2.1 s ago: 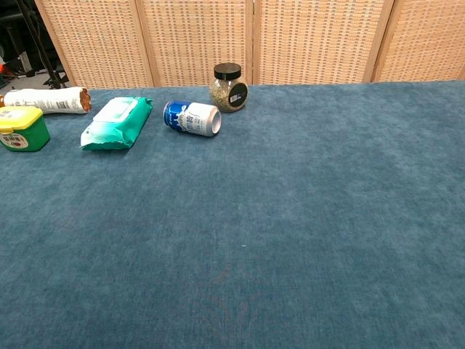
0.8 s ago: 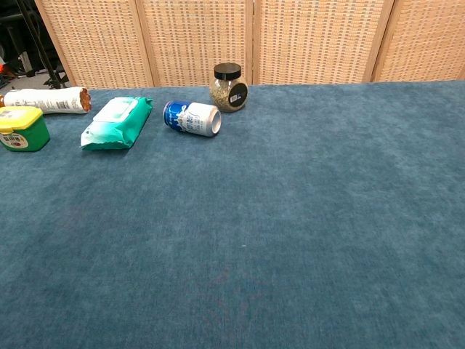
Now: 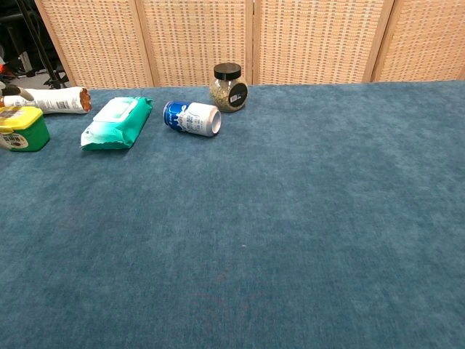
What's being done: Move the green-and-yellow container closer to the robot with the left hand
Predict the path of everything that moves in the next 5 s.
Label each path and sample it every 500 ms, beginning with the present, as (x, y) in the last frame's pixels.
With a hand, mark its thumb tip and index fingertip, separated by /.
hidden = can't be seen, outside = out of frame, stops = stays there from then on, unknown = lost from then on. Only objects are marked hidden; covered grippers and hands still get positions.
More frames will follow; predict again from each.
green container with yellow lid: (22, 129) (20, 128) (25, 110) (14, 153) (0, 181) (0, 190) (0, 190) (0, 190) (11, 177) (33, 160) (35, 180)
left robot hand: (10, 148)/(32, 100) (15, 138)/(30, 106) (17, 121)/(39, 86) (1, 159)/(37, 120) outside outside outside (0, 198)/(12, 168) (0, 185)/(19, 151) (18, 167)/(41, 130) (13, 183)/(39, 135)

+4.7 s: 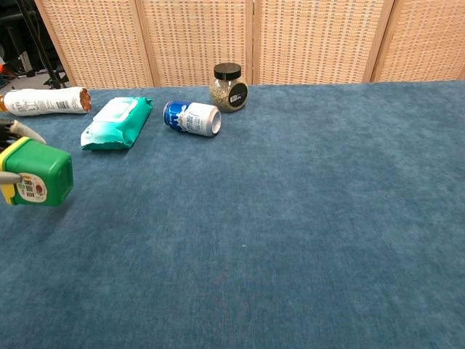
green container with yellow lid: (36, 172) (34, 186) (33, 193) (33, 193) (33, 193) (33, 193) (27, 191) (50, 166) (73, 150) (67, 187) (57, 205)
left robot hand: (20, 178)/(45, 143) (8, 186)/(34, 129) (0, 187)/(37, 117) (0, 188)/(49, 120) (13, 204)/(53, 136) (45, 211)/(73, 163) (48, 203)/(62, 170) (65, 167)/(74, 139) (80, 141)/(89, 115) (70, 181)/(82, 154) (64, 198)/(78, 138)

